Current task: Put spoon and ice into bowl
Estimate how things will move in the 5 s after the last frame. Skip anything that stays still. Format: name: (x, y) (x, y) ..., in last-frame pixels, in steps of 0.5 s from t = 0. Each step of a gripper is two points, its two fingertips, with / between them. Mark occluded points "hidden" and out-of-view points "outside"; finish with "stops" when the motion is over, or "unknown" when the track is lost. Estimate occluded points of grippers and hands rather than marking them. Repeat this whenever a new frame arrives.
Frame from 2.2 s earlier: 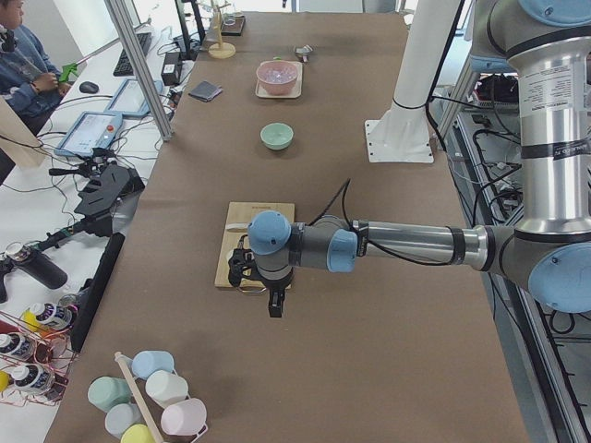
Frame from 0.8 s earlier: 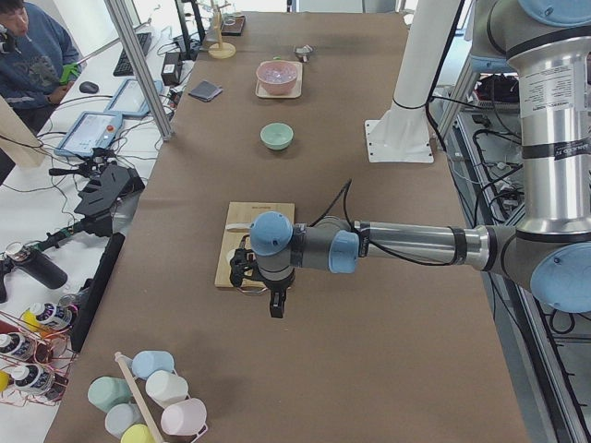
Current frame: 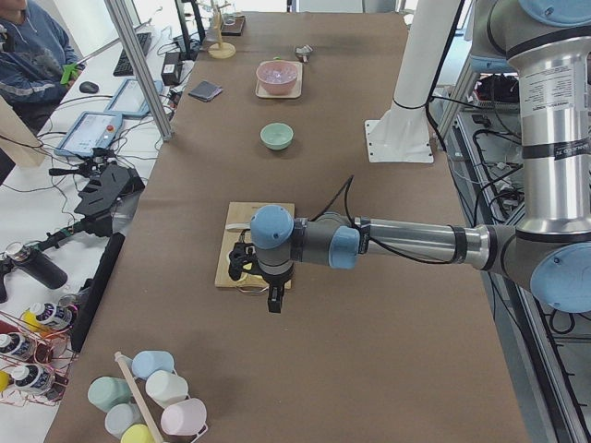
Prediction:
white ceramic spoon: (248, 226) hidden hidden hidden (248, 226) (248, 226) (248, 222) (254, 183) (259, 150) (262, 146) (266, 141)
robot's left gripper: (277, 305)/(282, 274) (268, 291)/(277, 260) (260, 264)/(266, 236) (245, 239)/(249, 215) (238, 229)/(243, 211) (242, 231)/(246, 217) (244, 229)/(246, 223) (243, 197)/(244, 193) (261, 148)/(261, 144) (268, 135)/(268, 131) (271, 132)/(273, 119)
robot's right gripper: (290, 11)/(290, 4) (290, 11)/(289, 4) (288, 13)/(287, 8) (285, 17)/(285, 13) (284, 21)/(284, 17) (283, 29)/(283, 24) (282, 34)/(282, 29) (279, 40)/(280, 35) (278, 51)/(279, 45) (275, 59)/(277, 53) (272, 65)/(273, 57)

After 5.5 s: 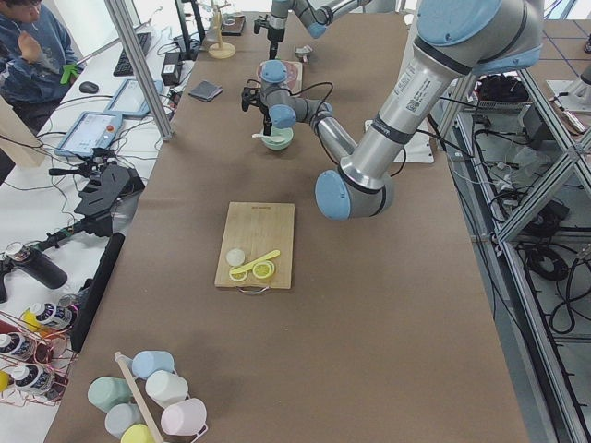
robot's left gripper: (267, 134)/(269, 116) (265, 138)/(267, 119) (257, 146)/(259, 126) (245, 170)/(250, 150) (241, 185)/(248, 164) stops
robot's right gripper: (271, 68)/(273, 61) (273, 69)/(273, 64) (276, 70)/(273, 65) (277, 72)/(273, 67) (279, 71)/(274, 66) (281, 73)/(276, 68) stops

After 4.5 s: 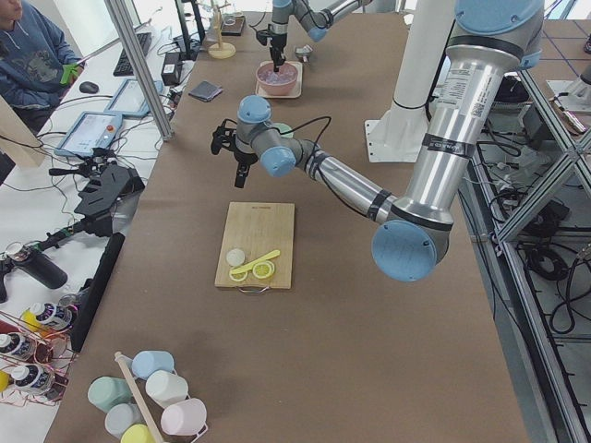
clear ice cube: (278, 77) (278, 77) (278, 77) (278, 77) (277, 75) (276, 73) (275, 71) (275, 86) (274, 105) (273, 124) hidden
robot's left gripper: (240, 187)/(246, 165) (240, 187)/(246, 165) (239, 187)/(246, 166) (239, 187)/(246, 165) (239, 187)/(246, 165) (240, 187)/(246, 166) (236, 189)/(244, 167) (226, 212)/(238, 190) (229, 219)/(241, 197) stops
robot's right gripper: (277, 71)/(277, 71) (278, 76)/(275, 71) (279, 76)/(276, 71) (279, 77)/(277, 73) (279, 78)/(277, 75) (277, 77)/(276, 74) (276, 70)/(275, 67) (277, 92)/(277, 89) (275, 120)/(276, 117) (273, 123)/(276, 115) (268, 88)/(270, 79)

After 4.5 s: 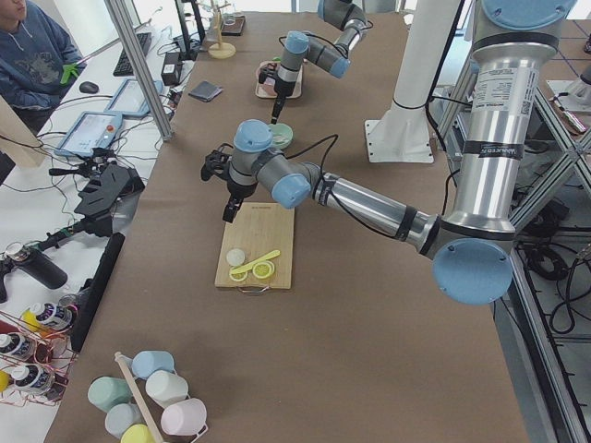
robot's left gripper: (229, 220)/(241, 197) (229, 221)/(240, 196) (234, 239)/(246, 212) (256, 271)/(268, 242) (268, 293)/(277, 261) (278, 305)/(285, 272) (271, 298)/(277, 266) (270, 301)/(276, 269) (270, 303)/(276, 271) stops
robot's right gripper: (273, 123)/(276, 115) (268, 90)/(271, 81) (275, 41)/(274, 33) (284, 18)/(280, 10) (289, 13)/(286, 5) stops

